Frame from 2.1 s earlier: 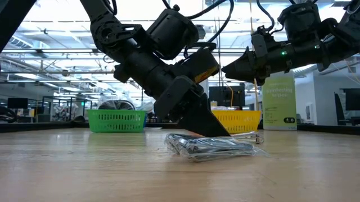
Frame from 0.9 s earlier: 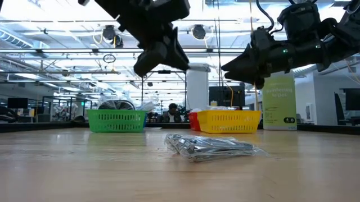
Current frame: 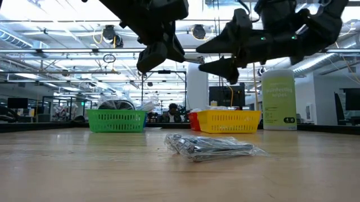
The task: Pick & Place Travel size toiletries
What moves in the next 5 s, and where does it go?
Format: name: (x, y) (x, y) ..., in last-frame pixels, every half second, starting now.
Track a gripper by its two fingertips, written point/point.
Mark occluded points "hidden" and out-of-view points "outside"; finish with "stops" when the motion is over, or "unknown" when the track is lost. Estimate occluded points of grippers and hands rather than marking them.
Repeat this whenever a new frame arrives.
small plastic-wrapped toiletry packet: (187, 60) (187, 60) (187, 60) (187, 64) (208, 78) (220, 92) (226, 106) (229, 114) stops
robot's left gripper: (184, 57)/(184, 59) (184, 57)/(184, 58) (184, 57)/(184, 58) (190, 58)/(194, 61) (176, 30)/(178, 15) (135, 45)/(138, 33) (131, 48)/(135, 35) (134, 55)/(139, 42) (160, 69)/(161, 51) (185, 92)/(180, 83) (189, 135)/(189, 135)
robot's right gripper: (199, 51)/(201, 67) (193, 53)/(196, 67) (194, 56)/(195, 61) (195, 58)/(195, 61) (206, 72)/(207, 74) (235, 92)/(236, 94) (237, 97)/(239, 99) (233, 91)/(237, 95) (232, 88)/(236, 93) stops

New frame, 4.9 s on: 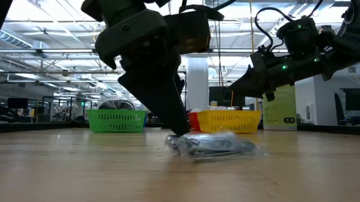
small plastic-wrapped toiletry packet: (204, 143) (201, 142) (201, 142) (201, 143) (202, 143) (207, 140) (216, 140) (217, 140) (218, 140) (222, 141) (222, 141)
robot's left gripper: (190, 131)/(189, 131) (161, 133)/(163, 144) (165, 102)/(165, 98) (192, 130)/(193, 136) (188, 140)/(187, 144) (190, 134)/(190, 142) (212, 127)/(223, 120) (243, 102)/(238, 106) (232, 130)/(222, 136) (223, 144)/(216, 151) (210, 154)/(203, 158)

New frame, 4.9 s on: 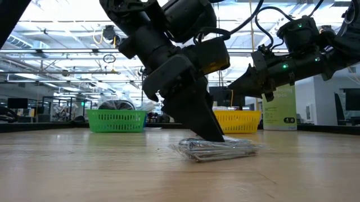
small plastic-wrapped toiletry packet: (222, 141) (223, 141) (221, 139) (204, 94) (195, 65) (199, 61) (200, 59) (199, 64) (209, 81) (222, 101) (222, 104)
robot's left gripper: (210, 154)/(204, 157) (214, 152)/(212, 155) (216, 143)/(215, 144) (194, 77)/(194, 79) (195, 63)/(195, 65) (197, 59)/(198, 61) (198, 58)/(198, 60) (212, 20)/(217, 22) outside (126, 23)/(126, 13) (125, 27)/(125, 18)
robot's right gripper: (231, 87)/(235, 92) (231, 87)/(235, 92) (231, 87)/(235, 92) (226, 74)/(228, 82) (209, 56)/(211, 70) (198, 53)/(199, 65) (199, 55)/(199, 57) (199, 57)/(199, 58) (206, 73)/(206, 74) (226, 101)/(226, 102) (230, 102)/(232, 104)

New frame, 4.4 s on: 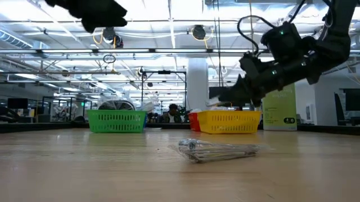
small plastic-wrapped toiletry packet: (222, 100) (222, 103) (222, 107) (222, 110) stops
small plastic-wrapped toiletry packet: (218, 150) (218, 150) (218, 150) (218, 150) (218, 150) (218, 150) (218, 148) (217, 146) (213, 142) (194, 103) (181, 50)
robot's left gripper: (131, 21)/(130, 12) (125, 28)/(124, 18) (125, 28)/(125, 18) (135, 55)/(134, 42) (161, 82)/(157, 71) (203, 107)/(221, 89) (194, 147)/(214, 151) (189, 142)/(193, 155) (191, 153)/(193, 155) (180, 101)/(180, 102) (171, 53)/(171, 55)
robot's right gripper: (222, 97)/(223, 98) (230, 103)/(232, 104) (224, 94)/(230, 99) (217, 69)/(220, 77) (217, 67)/(220, 75) (217, 67)/(220, 75) (217, 67)/(220, 75) (217, 68)/(220, 76) (217, 68)/(220, 76) (217, 69)/(220, 77) (206, 52)/(206, 63)

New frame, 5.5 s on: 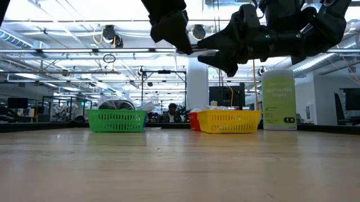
small plastic-wrapped toiletry packet: (196, 52) (200, 52) (200, 52) (201, 56) (213, 77) (225, 98) (227, 105) (226, 108) (225, 111) stops
robot's left gripper: (189, 51)/(190, 52) (194, 49)/(195, 50) (195, 49)/(196, 50) (200, 39)/(206, 35) outside (116, 10)/outside (114, 15)/outside (97, 12)/outside (83, 26)/(68, 10) (81, 50)/(66, 37) (84, 59)/(75, 48)
robot's right gripper: (199, 45)/(200, 59) (200, 46)/(200, 56) (200, 47)/(200, 48) (200, 49)/(200, 50) (214, 81)/(214, 82) (230, 99)/(232, 101) (226, 90)/(231, 95) (236, 29)/(230, 42) (273, 8)/(263, 21) (271, 23)/(263, 34) (268, 35)/(264, 45)

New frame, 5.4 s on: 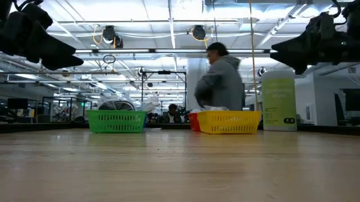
robot's left gripper: (84, 62)/(77, 51) (88, 57)/(76, 45) (88, 49)/(70, 34) (90, 52)/(72, 39) (90, 49)/(73, 35) stops
robot's right gripper: (272, 51)/(271, 59) (273, 62)/(273, 67) (274, 60)/(273, 66) (274, 57)/(272, 64) stops

